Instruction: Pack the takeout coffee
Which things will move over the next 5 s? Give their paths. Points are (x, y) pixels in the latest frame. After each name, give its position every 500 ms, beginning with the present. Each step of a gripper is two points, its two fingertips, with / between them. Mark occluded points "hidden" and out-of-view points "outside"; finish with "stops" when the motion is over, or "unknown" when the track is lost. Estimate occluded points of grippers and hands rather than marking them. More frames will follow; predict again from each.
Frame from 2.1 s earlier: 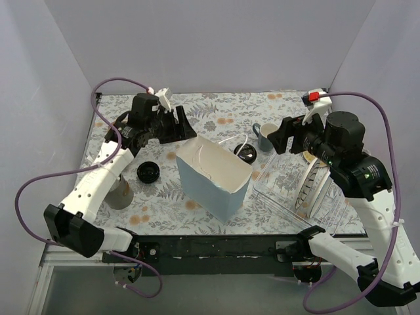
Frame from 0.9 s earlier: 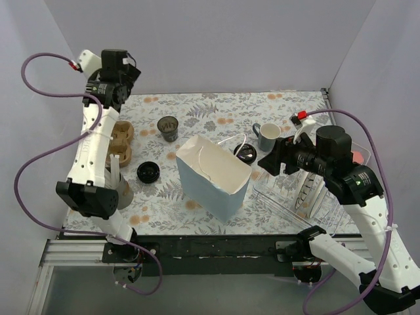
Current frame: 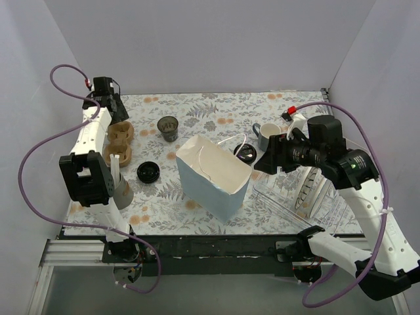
light blue paper bag: (213, 177) (213, 177) (213, 177) (213, 177) (213, 177) (213, 177) (213, 177) (213, 177) (208, 172) (196, 159) (196, 159)
brown cardboard cup carrier: (119, 143) (119, 143) (119, 143) (119, 143) (118, 136) (124, 127) (130, 118) (135, 110) (137, 110) (135, 101) (135, 99)
robot's left gripper: (103, 127)/(120, 120) (109, 136)/(122, 133) (112, 141)/(123, 138) (114, 142)/(122, 140) (113, 134)/(120, 132) (113, 127)/(120, 124) (126, 116)/(133, 111) (132, 112)/(138, 106) (132, 109)/(138, 103) (129, 102)/(136, 96) (130, 103)/(136, 97)
robot's right gripper: (255, 165)/(268, 161) (253, 162)/(267, 157) (252, 161)/(266, 157) (252, 161)/(266, 157) (253, 160)/(266, 156) (245, 148)/(259, 144) (243, 153)/(255, 146) (234, 169)/(246, 160) (234, 162)/(234, 162) (215, 147)/(215, 147) (213, 155)/(214, 155)

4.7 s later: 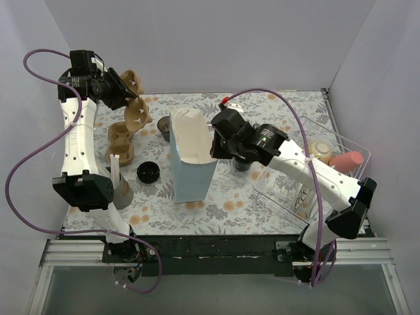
brown cardboard cup carrier: (135, 102) (135, 97) (155, 91) (191, 106) (228, 124) (211, 129) (206, 135) (205, 136) (203, 137) (202, 138) (200, 142)
robot's left gripper: (129, 102)/(136, 96) (130, 98)/(136, 92) (144, 88)/(147, 81) (210, 102)/(214, 96) (217, 121)/(224, 115) (204, 129)/(211, 123) (200, 135)/(208, 130) (199, 135)/(207, 130) (198, 136)/(207, 132) (196, 137)/(205, 133) (193, 142)/(202, 138)
robot's right gripper: (212, 151)/(212, 151) (208, 152)/(216, 153) (238, 151)/(252, 151) (252, 154)/(267, 152) (260, 153)/(275, 151) (256, 153)/(271, 151) (243, 152)/(261, 147) (230, 133)/(248, 134) (232, 133)/(246, 138) (232, 141)/(233, 141) (234, 144)/(234, 144)

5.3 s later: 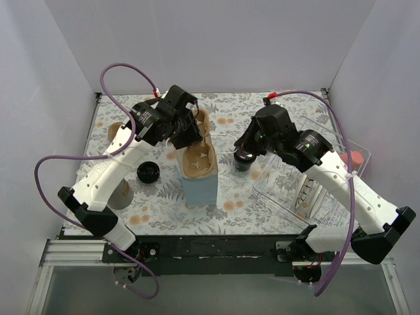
brown cardboard cup carrier: (198, 144) (196, 147) (195, 152) (195, 155) (194, 157) (193, 159) stops
robot's left gripper: (192, 142)/(200, 138) (190, 145)/(199, 141) (188, 150)/(196, 146) (186, 155)/(194, 151) (184, 158)/(194, 153) (182, 148)/(196, 142) (189, 116)/(208, 113) (170, 118)/(190, 113) (148, 138)/(170, 131) (143, 148)/(165, 141) (158, 125)/(182, 127)
robot's right gripper: (237, 143)/(237, 143) (237, 142)/(237, 142) (238, 142)/(238, 142) (240, 141)/(240, 141) (239, 141)/(239, 141) (239, 141)/(239, 141) (235, 140)/(235, 140) (233, 141)/(237, 140) (212, 126)/(224, 116) (193, 128)/(202, 117) (205, 129)/(217, 125)

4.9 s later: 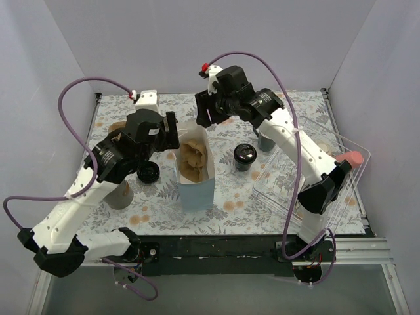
light blue paper bag: (194, 166) (194, 166) (194, 166) (193, 166) (193, 168) (192, 169) (198, 170) (206, 172) (211, 172) stops
brown cardboard cup carrier: (193, 161) (193, 161) (193, 161) (192, 161) (191, 162) (190, 164) (198, 166) (207, 170) (212, 171) stops
robot's left gripper: (153, 134)/(177, 133) (169, 113)/(191, 117) (159, 96)/(182, 95) (163, 99)/(186, 96) (165, 106)/(187, 108) (161, 93)/(185, 99) (162, 101)/(185, 106) (162, 106)/(185, 109) (176, 118)/(196, 120) (164, 141)/(185, 140) (182, 148)/(183, 148)
robot's right gripper: (197, 121)/(210, 115) (225, 145)/(237, 148) (215, 161)/(225, 166) (206, 170)/(214, 174) (218, 163)/(218, 163) (221, 171)/(221, 171) (228, 165)/(228, 165) (225, 146)/(231, 139) (225, 141)/(236, 136) (230, 144)/(242, 138) (238, 152)/(252, 148)

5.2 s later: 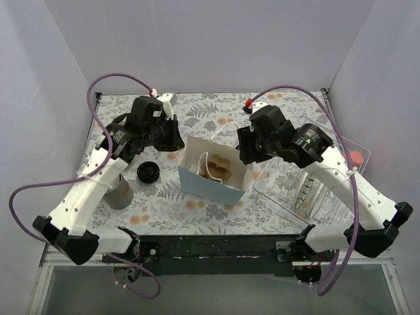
light blue paper bag: (214, 170) (210, 155) (203, 155) (201, 155) (201, 154) (200, 150) (201, 147) (203, 150) (207, 155) (208, 162) (207, 161)
brown cardboard cup carrier: (214, 169) (211, 158) (205, 153) (204, 152) (204, 151) (203, 148) (204, 149) (207, 153) (210, 157) (212, 164) (210, 166)
robot's left gripper: (183, 144)/(184, 144) (181, 144)/(183, 145) (174, 147)/(182, 146) (154, 148)/(172, 141) (165, 156)/(171, 153) (170, 152)/(171, 151) (166, 153)/(167, 153) (172, 155)/(173, 155) (176, 155)/(177, 155) stops
robot's right gripper: (241, 156)/(255, 152) (239, 139)/(251, 134) (227, 139)/(237, 133) (213, 121)/(223, 115) (221, 121)/(234, 114) (224, 126)/(225, 126) (226, 135)/(226, 135) (227, 144)/(227, 144) (222, 140)/(230, 135) (214, 122)/(222, 114) (201, 146)/(207, 138)

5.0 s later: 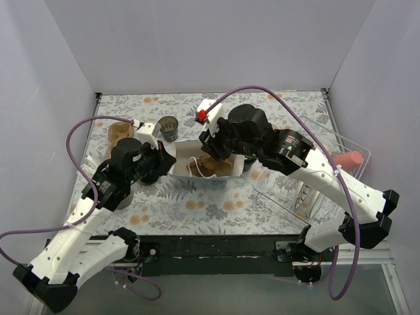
light blue paper bag: (207, 161) (206, 161) (205, 161) (204, 162) (201, 159) (201, 160) (200, 160) (201, 159) (200, 157) (198, 153) (199, 151)
brown cardboard cup carrier: (210, 166) (209, 167) (208, 167) (207, 167) (200, 155) (199, 157) (199, 159) (200, 163) (200, 165) hidden hidden
robot's left gripper: (175, 158)/(176, 159) (175, 159)/(177, 159) (175, 159)/(177, 159) (175, 160)/(176, 160) (173, 160)/(174, 160) (170, 160)/(171, 160) (170, 161)/(171, 161) (170, 161)/(172, 161) (166, 160)/(174, 160) (156, 150)/(173, 147) (155, 147)/(173, 143)
robot's right gripper: (202, 147)/(207, 139) (209, 158)/(215, 150) (216, 165)/(223, 155) (221, 157)/(221, 157) (214, 140)/(214, 140) (218, 149)/(218, 149) (219, 152)/(219, 152) (216, 154)/(222, 153) (216, 147)/(220, 146) (204, 126)/(212, 124) (223, 124)/(236, 121)

